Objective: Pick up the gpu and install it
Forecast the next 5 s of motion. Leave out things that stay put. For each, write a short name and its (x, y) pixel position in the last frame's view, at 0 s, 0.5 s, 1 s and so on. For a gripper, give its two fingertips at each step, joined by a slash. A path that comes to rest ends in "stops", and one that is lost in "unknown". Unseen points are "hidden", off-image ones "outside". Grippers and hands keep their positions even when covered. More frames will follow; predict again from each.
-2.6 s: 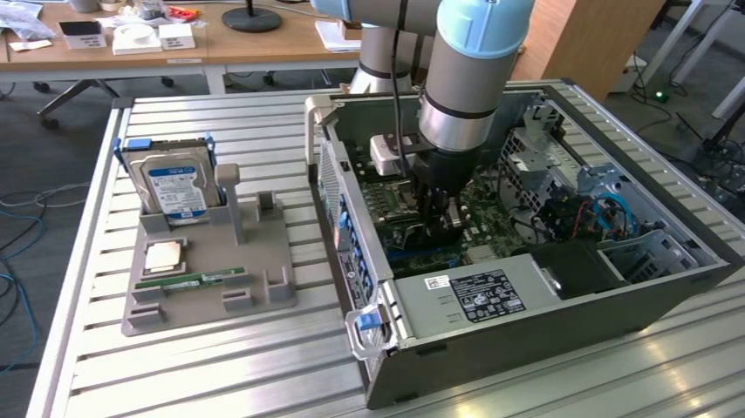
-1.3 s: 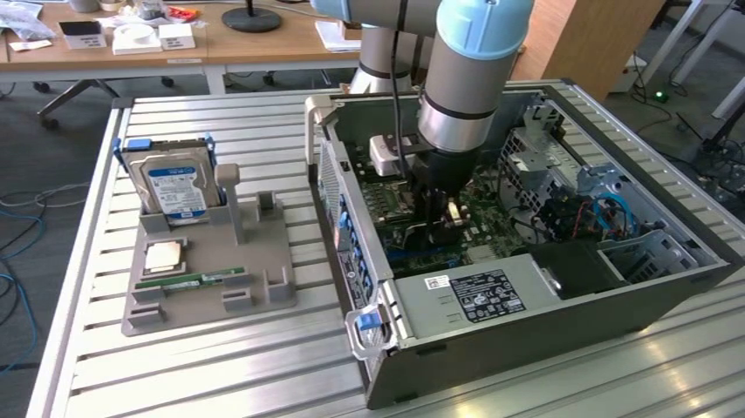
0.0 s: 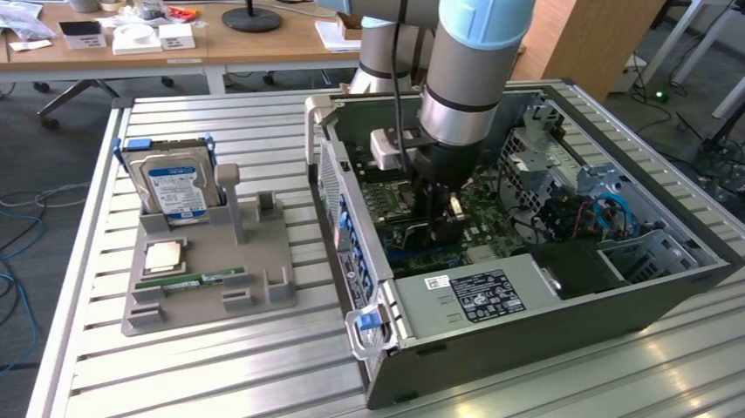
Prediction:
gripper: (420, 216)/(431, 242) (421, 211)/(433, 237) (423, 204)/(435, 229) (424, 198)/(437, 224) (425, 194)/(438, 220) stops

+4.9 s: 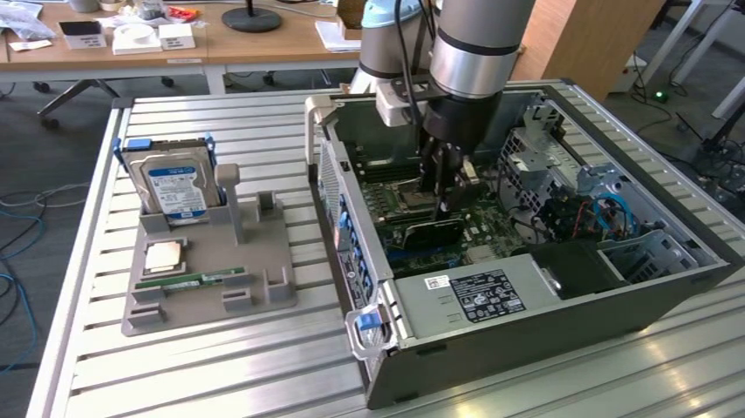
gripper: (427, 191)/(440, 217) (427, 190)/(440, 216) (427, 189)/(440, 215) (428, 188)/(441, 214) (428, 188)/(441, 214) (428, 188)/(441, 213) (428, 188)/(441, 213) (428, 187)/(441, 213) (430, 182)/(443, 208) (431, 176)/(445, 202) (433, 170)/(447, 196)

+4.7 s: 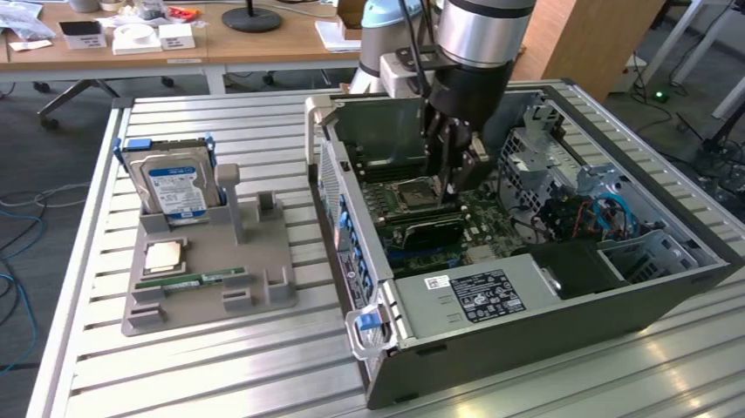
gripper: (432, 174)/(446, 200) (433, 168)/(448, 194) (434, 167)/(448, 193) (434, 167)/(448, 193) (434, 167)/(448, 193) (435, 170)/(447, 191) (438, 177)/(443, 186) stops

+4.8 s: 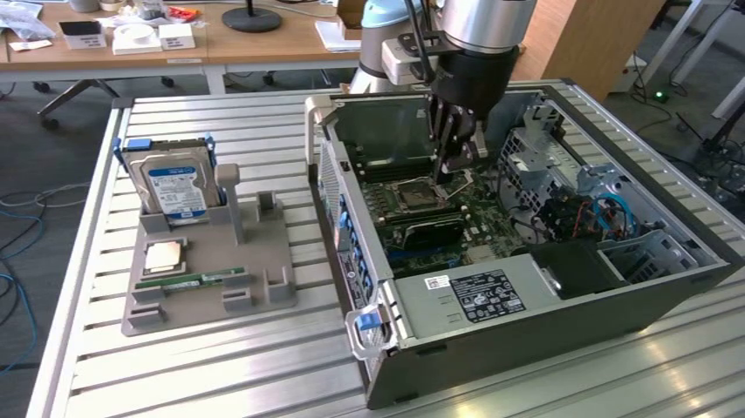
gripper: (440, 181)/(440, 181) (440, 183)/(440, 184) (438, 187)/(439, 187) (438, 189)/(438, 190) (438, 190)/(438, 191) (436, 191)/(437, 191) (434, 190)/(434, 190) (432, 191)/(432, 191) (430, 196)/(431, 196) (429, 199)/(430, 200) (428, 202)/(429, 202)

